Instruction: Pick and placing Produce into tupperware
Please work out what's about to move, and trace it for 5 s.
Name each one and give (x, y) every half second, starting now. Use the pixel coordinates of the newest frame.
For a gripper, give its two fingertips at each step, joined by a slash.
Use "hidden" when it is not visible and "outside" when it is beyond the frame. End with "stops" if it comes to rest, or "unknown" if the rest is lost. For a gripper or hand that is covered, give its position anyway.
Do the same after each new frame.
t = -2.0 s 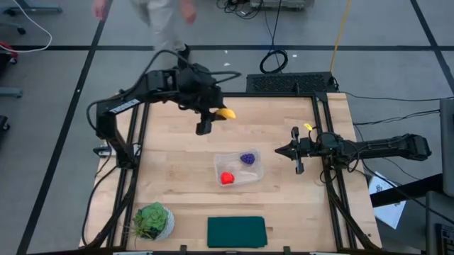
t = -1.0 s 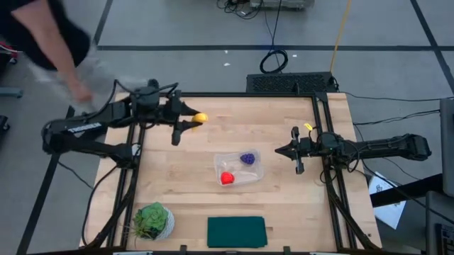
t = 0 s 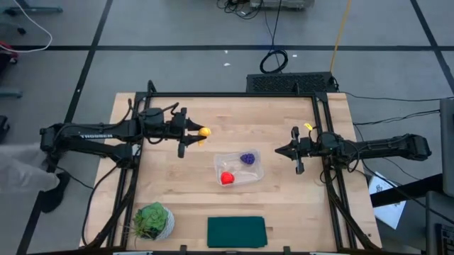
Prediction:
yellow banana: (204, 135) (206, 136) (215, 139) (222, 144) (224, 146) (229, 148) (236, 154) (236, 157) (237, 160) stops
robot's left gripper: (207, 129)/(207, 136) (209, 131)/(209, 138) (219, 135)/(218, 142) (226, 141)/(226, 148) (227, 142)/(227, 149) (232, 145)/(232, 151) (238, 151)/(238, 158) (237, 153)/(238, 159) (237, 160)/(238, 165) stops

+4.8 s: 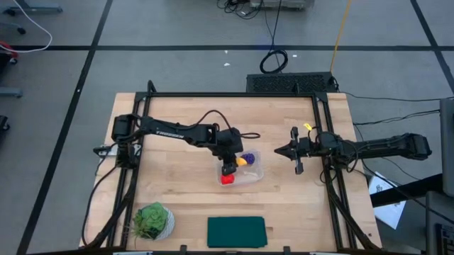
robot's left gripper: (238, 161)/(238, 166) (233, 159)/(233, 164) (233, 156)/(233, 162) (233, 158)/(233, 164) (232, 159)/(232, 165) (232, 159)/(232, 165) (232, 159)/(232, 165) (232, 160)/(232, 166) (232, 162)/(232, 168) stops

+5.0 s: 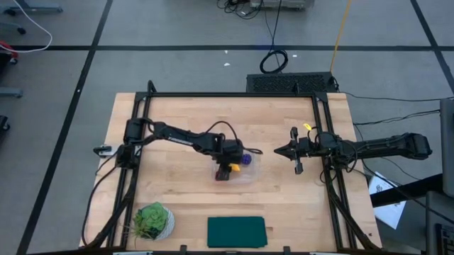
robot's left gripper: (232, 164)/(231, 171) (234, 166)/(232, 174) (234, 165)/(232, 178) (236, 164)/(233, 177) (240, 166)/(238, 173) (238, 169)/(238, 169) (233, 154)/(233, 154) (230, 146)/(230, 146) (213, 139)/(213, 139) (191, 134)/(191, 134) (182, 136)/(182, 136)

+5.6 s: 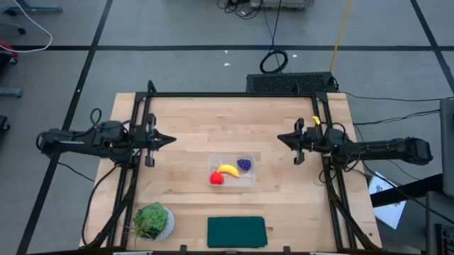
robot's left gripper: (177, 139)/(177, 139) (173, 143)/(173, 143) (176, 148)/(176, 148) (172, 145)/(172, 145) (172, 146)/(172, 146) (175, 153)/(175, 153) stops
robot's right gripper: (277, 137)/(277, 137) (277, 138)/(277, 138) (277, 135)/(277, 135) (282, 141)/(282, 141) (287, 145)/(287, 145) (285, 146)/(285, 146) (285, 148)/(285, 148) (285, 150)/(285, 150) stops

